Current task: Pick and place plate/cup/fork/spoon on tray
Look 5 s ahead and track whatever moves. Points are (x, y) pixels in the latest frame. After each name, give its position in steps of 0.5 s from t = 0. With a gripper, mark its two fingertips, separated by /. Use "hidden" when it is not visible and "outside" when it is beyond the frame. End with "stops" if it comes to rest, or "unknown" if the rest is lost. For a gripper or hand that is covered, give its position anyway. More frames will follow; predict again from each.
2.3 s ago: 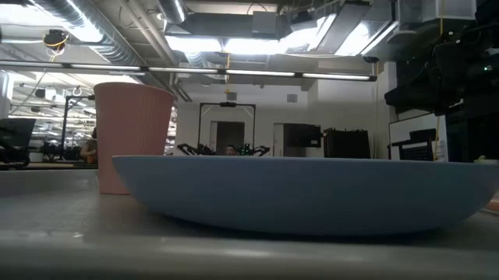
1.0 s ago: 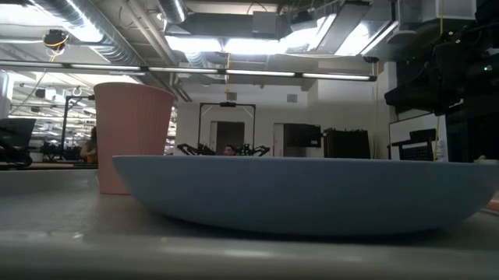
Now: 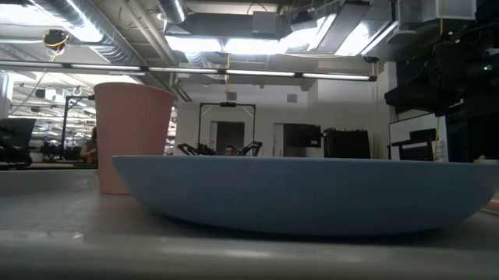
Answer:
metal spoon: hidden hidden hidden hidden hidden (5, 164) (37, 166) (45, 174) (44, 190) stops
robot's left gripper: outside outside outside outside outside outside (19, 176)/(20, 175) (14, 193)/(22, 191) (17, 192)/(20, 192) (60, 74)/(63, 73) (82, 46)/(84, 43)

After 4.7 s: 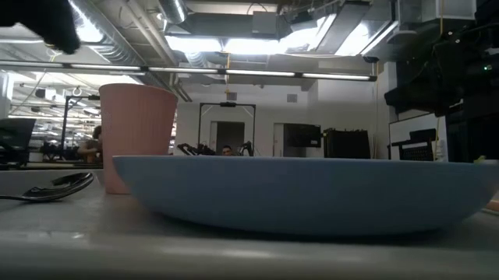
robot's left gripper: (73, 59)/(75, 56) (79, 43)/(81, 42) (98, 45)/(98, 45) (97, 39)/(96, 37) outside outside outside (128, 17)/(126, 14) (122, 29)/(120, 27) (124, 46)/(122, 44) (125, 47)/(124, 45)
robot's right gripper: (380, 102)/(381, 106) (383, 81)/(381, 94) (402, 1)/(391, 18) (357, 16)/(353, 29) (352, 31)/(351, 41) (351, 37)/(350, 48) (350, 42)/(349, 53) (352, 39)/(349, 50) (357, 21)/(352, 33) outside/(332, 10) (410, 128)/(408, 139)

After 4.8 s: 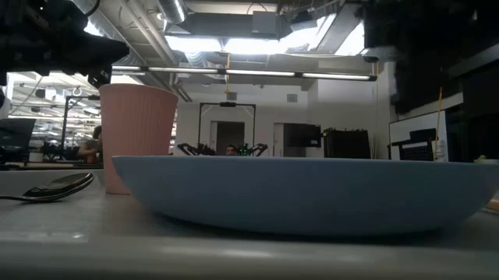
blue plate: (310, 194) (310, 194) (310, 194) (310, 194) (310, 194) (310, 194) (304, 196) (298, 197) stops
robot's right gripper: (387, 108)/(385, 120) (400, 137)/(392, 141) (311, 77)/(310, 79) (256, 113)/(257, 112) (277, 174)/(277, 173) (305, 207)/(305, 207) (266, 203)/(266, 203) (247, 194)/(247, 194) (311, 14)/(311, 14) (390, 90)/(390, 90) (425, 175)/(425, 175)

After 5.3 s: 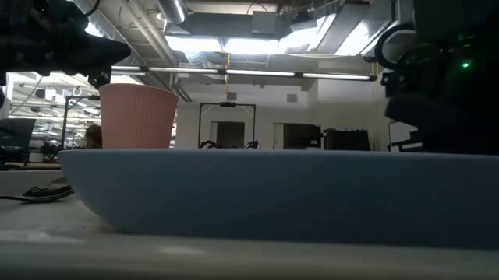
robot's right gripper: (412, 186)/(412, 186) (406, 189)/(406, 189) (404, 194)/(404, 194) (412, 197)/(412, 197) (419, 181)/(419, 181) outside outside outside outside (394, 54)/(394, 54) outside

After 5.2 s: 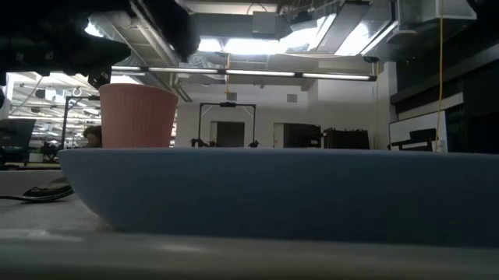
robot's right gripper: outside (111, 31)/(111, 31) (311, 24)/(312, 24) (374, 111)/(374, 111) (384, 118)/(384, 118) (413, 63)/(412, 63) (404, 74)/(404, 75) (393, 81)/(393, 81) stops

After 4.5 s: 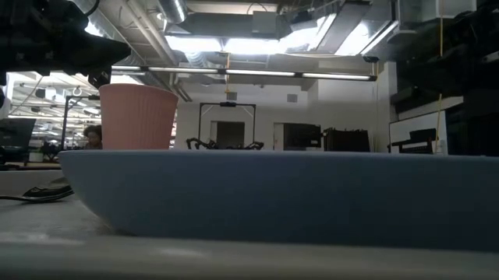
robot's left gripper: (127, 48)/(125, 46) (128, 48)/(126, 46) outside outside outside outside outside outside outside outside outside

